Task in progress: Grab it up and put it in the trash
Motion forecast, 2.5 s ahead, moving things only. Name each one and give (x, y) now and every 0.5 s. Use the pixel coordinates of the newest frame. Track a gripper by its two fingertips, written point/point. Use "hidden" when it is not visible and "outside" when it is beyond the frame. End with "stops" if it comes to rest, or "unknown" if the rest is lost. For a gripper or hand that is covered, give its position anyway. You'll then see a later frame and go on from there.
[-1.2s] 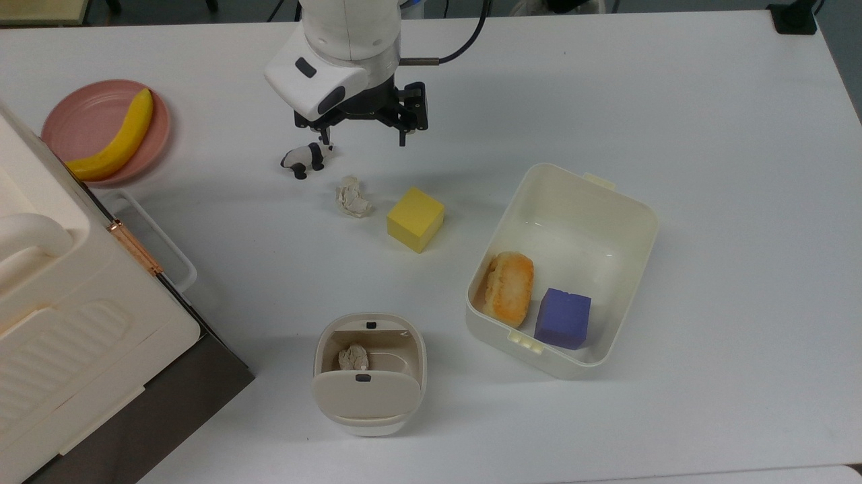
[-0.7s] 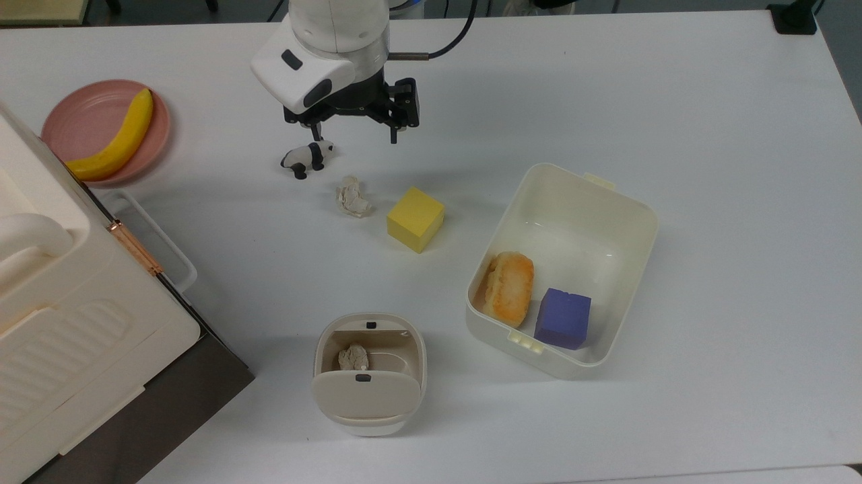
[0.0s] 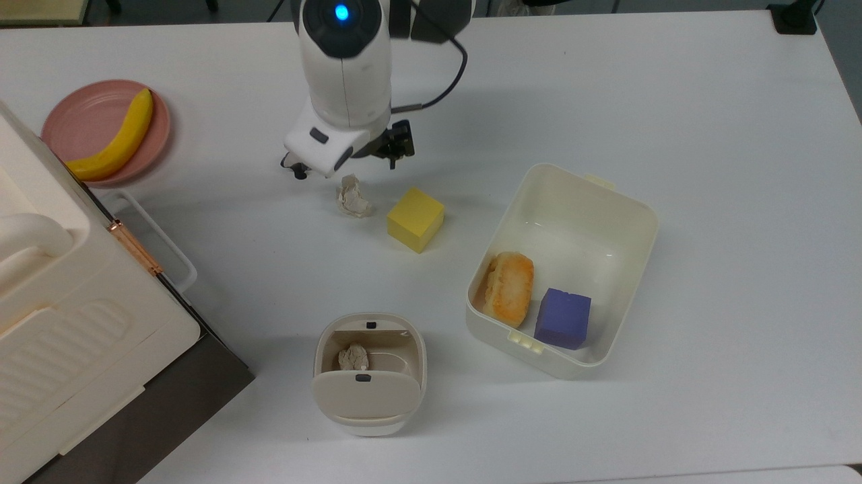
crumpled paper ball: (354, 196) (354, 196) (355, 206) (356, 236) (354, 307) hidden
gripper: (330, 170)/(389, 163) (331, 200)/(380, 191) (343, 198)/(349, 197) (351, 237)/(357, 236) (350, 315)/(358, 315) (321, 329)/(384, 334)

